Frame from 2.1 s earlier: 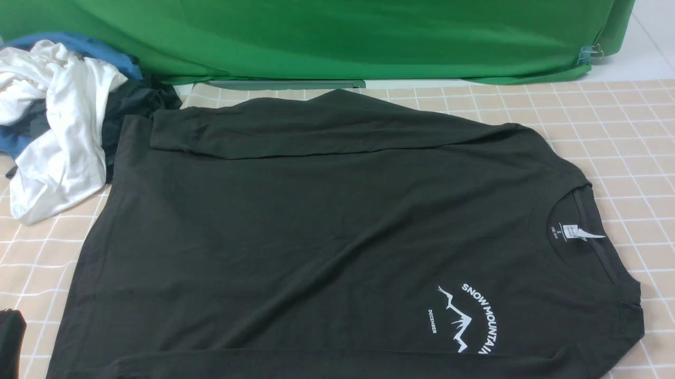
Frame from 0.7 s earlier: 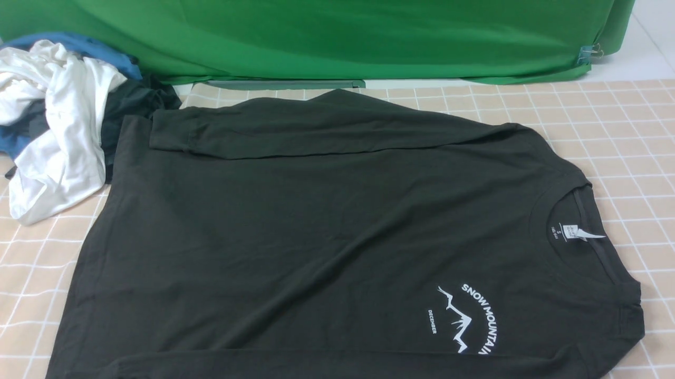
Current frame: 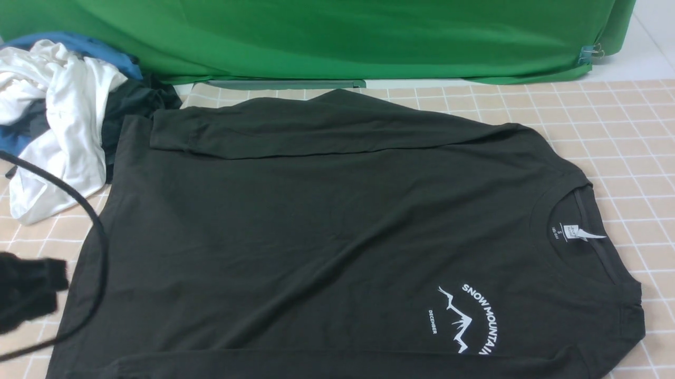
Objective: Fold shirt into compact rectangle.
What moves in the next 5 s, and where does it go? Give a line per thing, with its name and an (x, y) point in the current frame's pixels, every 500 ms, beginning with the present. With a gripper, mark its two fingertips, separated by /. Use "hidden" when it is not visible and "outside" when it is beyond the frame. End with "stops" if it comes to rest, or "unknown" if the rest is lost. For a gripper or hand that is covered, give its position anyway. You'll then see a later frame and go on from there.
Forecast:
robot's left gripper: (53, 302)/(56, 302) outside outside outside outside (58, 377)/(100, 376) outside (74, 288)/(78, 288) (113, 189)/(116, 189) (102, 147)/(141, 146) (164, 137)/(201, 134)

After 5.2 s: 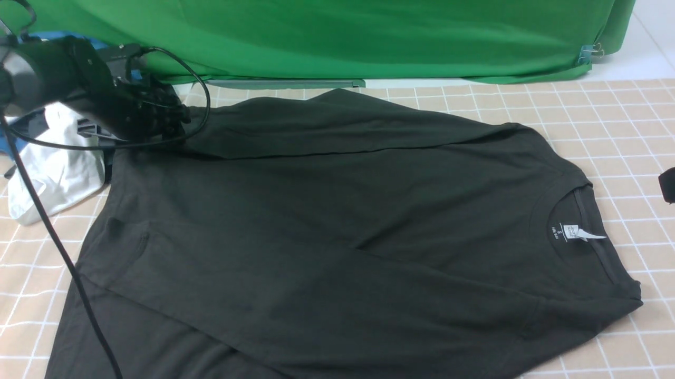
robot's left gripper: (167, 145)/(203, 143) (188, 147)/(194, 147) (178, 110)/(180, 110) (181, 132)/(195, 132) (192, 134)/(194, 134) (186, 112)/(188, 112) (184, 133)/(203, 133) (190, 124)/(193, 124) (163, 146)/(166, 146) (148, 265)/(151, 265) (118, 200)/(161, 199)

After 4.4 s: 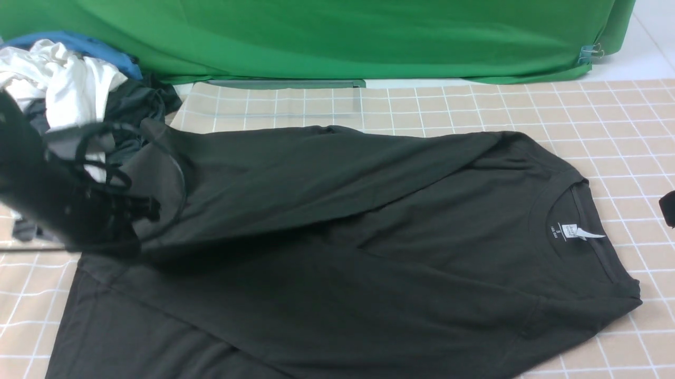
robot's left gripper: (146, 252)/(149, 251) (127, 245)/(159, 243) (131, 128)/(167, 126) (149, 130)/(178, 131) (165, 134)/(185, 134) (156, 99)/(158, 100) (119, 77)/(141, 84) (83, 237)/(84, 237) outside outside outside

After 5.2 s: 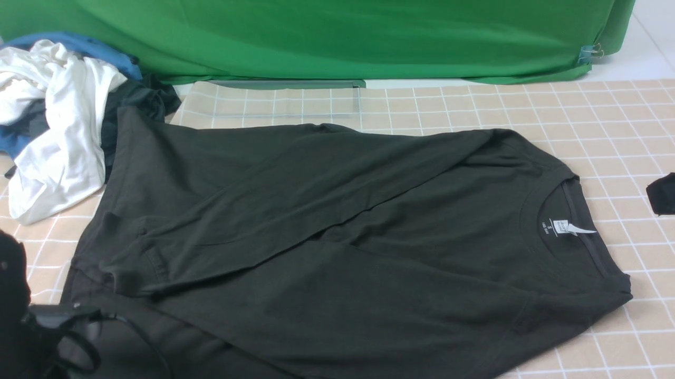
robot's left gripper: outside outside outside outside (57, 366)/(59, 366) outside outside outside (47, 364)/(51, 363) (31, 349)/(34, 348) outside
robot's right gripper: outside outside outside outside outside (629, 179)/(639, 175) (584, 170)/(597, 163) (586, 165)/(600, 156) (632, 165)/(651, 155) (607, 183)/(626, 175) (603, 171)/(622, 163)

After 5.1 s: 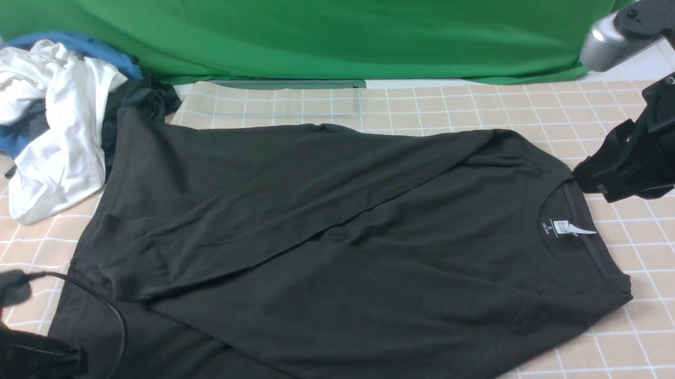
dark long-sleeve shirt: (313, 259) (313, 259) (298, 263) (298, 263) (298, 263) (308, 239) (322, 203) (328, 184) stops
robot's left gripper: outside outside (13, 316)/(18, 315) (13, 309)/(17, 308) (16, 303)/(21, 302) (42, 285)/(46, 284) (83, 167)/(86, 165) (140, 120)/(142, 119) (141, 110)/(155, 103) (211, 138)/(212, 138) (306, 193)/(307, 193)
robot's right gripper: (602, 168)/(621, 160) (600, 161)/(618, 151) (600, 162)/(618, 152) (533, 318)/(560, 299) (474, 376)/(500, 337) (490, 343)/(492, 338) (518, 187)/(521, 184) (498, 139)/(502, 137) (477, 142)/(492, 133) (448, 139)/(450, 138) (401, 186)/(403, 185)

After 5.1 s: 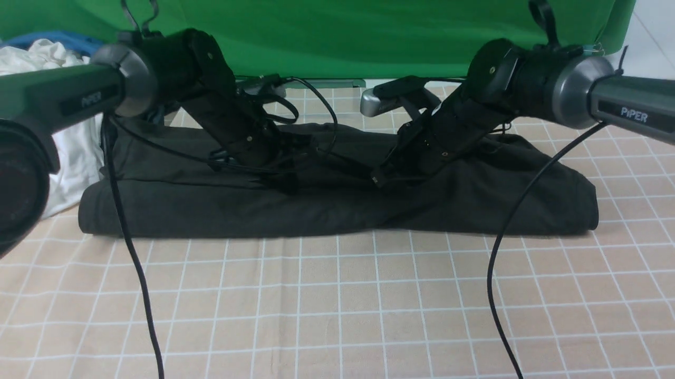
robot's left gripper: (313, 198)/(314, 198) (326, 193)/(327, 193) (335, 171)/(336, 172) (322, 134)/(323, 135) (257, 97)/(258, 97) (253, 192)/(254, 192) (212, 96)/(214, 96) (193, 134)/(194, 134) (171, 136)/(172, 136) (100, 105)/(102, 105) (100, 187)/(123, 186)
robot's right gripper: (398, 186)/(400, 185) (400, 155)/(402, 154) (421, 87)/(423, 86) (435, 65)/(437, 64) (452, 116)/(454, 115) (453, 117)/(455, 116) (452, 115)/(455, 114) (474, 138)/(476, 137) (504, 101)/(507, 100) (546, 94)/(549, 93) (556, 123)/(559, 122)

